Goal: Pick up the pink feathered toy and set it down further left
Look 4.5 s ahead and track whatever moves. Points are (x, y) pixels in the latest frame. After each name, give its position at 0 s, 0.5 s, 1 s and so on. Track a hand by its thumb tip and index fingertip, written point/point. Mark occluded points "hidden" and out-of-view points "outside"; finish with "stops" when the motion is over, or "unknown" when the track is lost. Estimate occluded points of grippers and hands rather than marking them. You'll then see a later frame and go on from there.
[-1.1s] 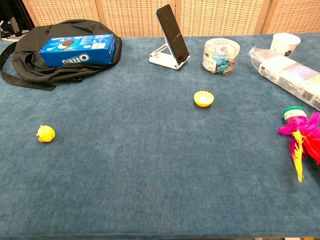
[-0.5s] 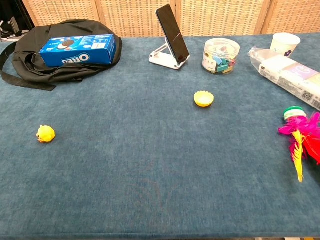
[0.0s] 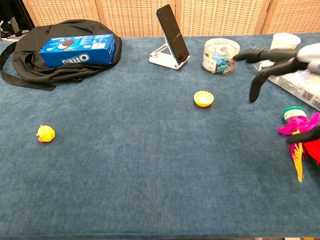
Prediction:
pink feathered shuttlecock toy: (305, 139) (305, 139) (305, 139) (305, 139) (304, 139) (304, 140) (298, 149) (265, 145) (240, 117) (254, 105)
black and white robot hand: (287, 141)/(252, 101) (285, 168)/(251, 140) (312, 170)/(276, 144) (308, 177)/(277, 153) (293, 166)/(282, 156) (287, 161)/(285, 158) (275, 152)/(273, 151) (259, 123)/(255, 117) (269, 86)/(263, 78) (293, 82)/(283, 77)

